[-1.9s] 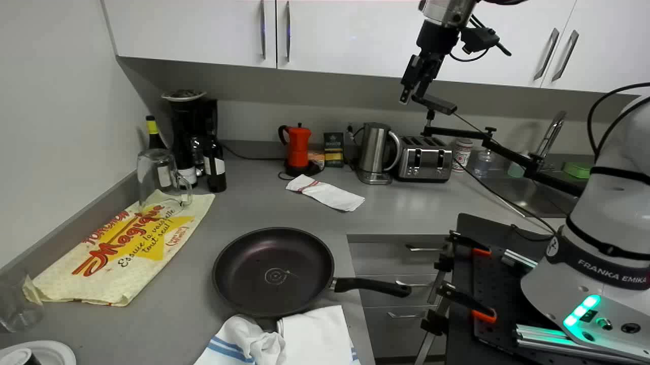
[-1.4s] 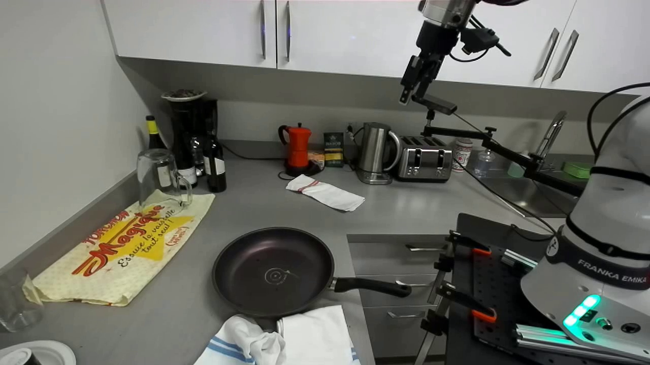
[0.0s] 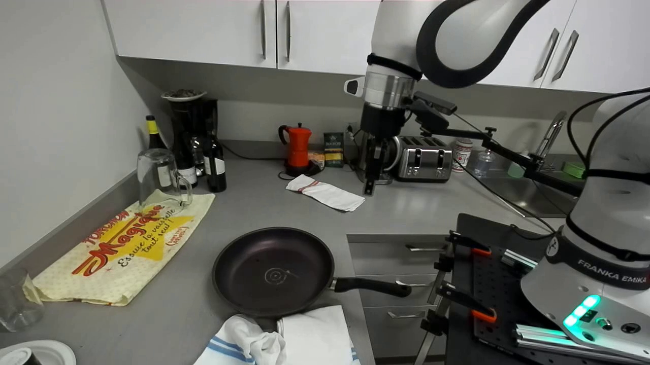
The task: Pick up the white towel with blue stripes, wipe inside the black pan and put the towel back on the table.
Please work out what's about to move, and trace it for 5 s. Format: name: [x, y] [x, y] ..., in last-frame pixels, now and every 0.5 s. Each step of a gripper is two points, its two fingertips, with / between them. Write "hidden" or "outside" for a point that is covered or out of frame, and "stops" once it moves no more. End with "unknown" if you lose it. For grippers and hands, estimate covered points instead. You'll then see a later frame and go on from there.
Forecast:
gripper: [368, 177]/[366, 195] [344, 226]/[346, 252] [317, 262]/[326, 298] [317, 282]/[339, 320] [317, 278]/[336, 315] [301, 298]/[310, 338] [254, 320]/outside [243, 306]/[224, 352] [271, 317]/[252, 364] [264, 329]/outside [261, 329]/outside

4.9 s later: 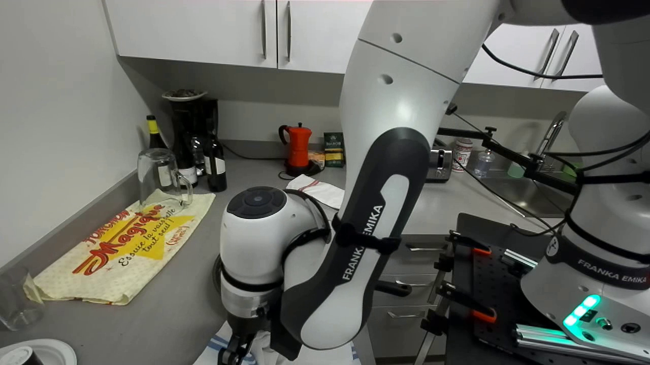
white towel with blue stripes: [243, 347] [243, 347] [241, 352] [233, 358] [210, 344] [225, 270] [251, 248] [278, 230] [284, 230] [284, 235] [284, 239]
gripper: [260, 328]/outside [265, 339]/outside outside outside [222, 341]/[218, 346] [239, 255]/[235, 259] [264, 214]/[261, 217] [289, 214]/[287, 216] [293, 218]/[292, 221] [288, 226]/[287, 230] [292, 230]/[291, 233]

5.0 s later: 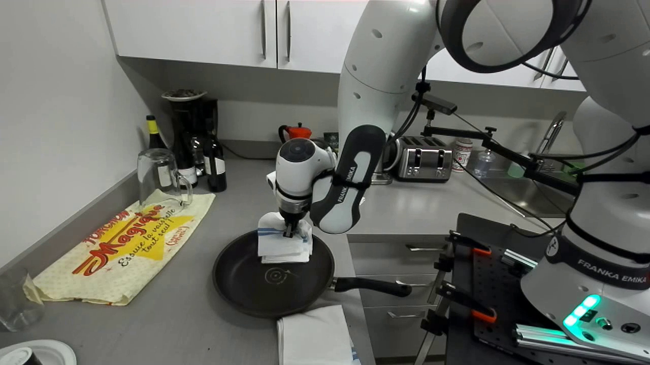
white towel with blue stripes: [284, 239] [286, 243] [286, 247] [283, 255] [269, 279] [255, 302] [253, 313] [255, 321] [237, 330] [216, 335] [218, 348]
black frying pan: [281, 273] [281, 273] [281, 273] [281, 274] [280, 281] [279, 289] stops
folded white towel: [317, 341] [317, 341] [317, 341] [318, 341] [323, 344] [328, 347] stops
gripper: [292, 230]/[291, 233] [295, 239]/[295, 243] [295, 241]/[294, 245] [293, 249]/[292, 253] [283, 261]/[282, 265] [267, 297]/[266, 301] [268, 321]/[265, 325] [271, 331]/[268, 335] [247, 319]/[243, 321] [221, 319]/[216, 323] outside

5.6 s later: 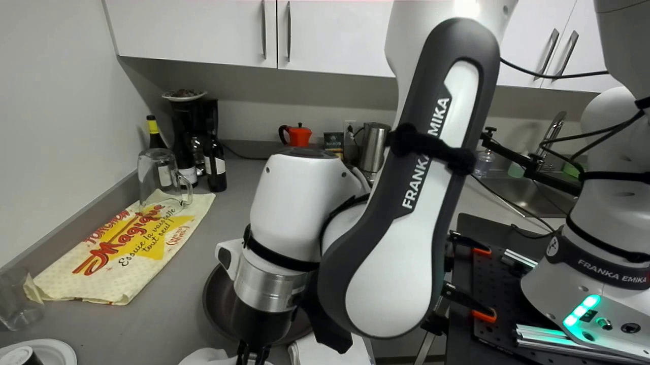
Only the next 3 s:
white towel with blue stripes: [223, 363] [238, 361] [244, 362] [247, 363] [251, 364] stops

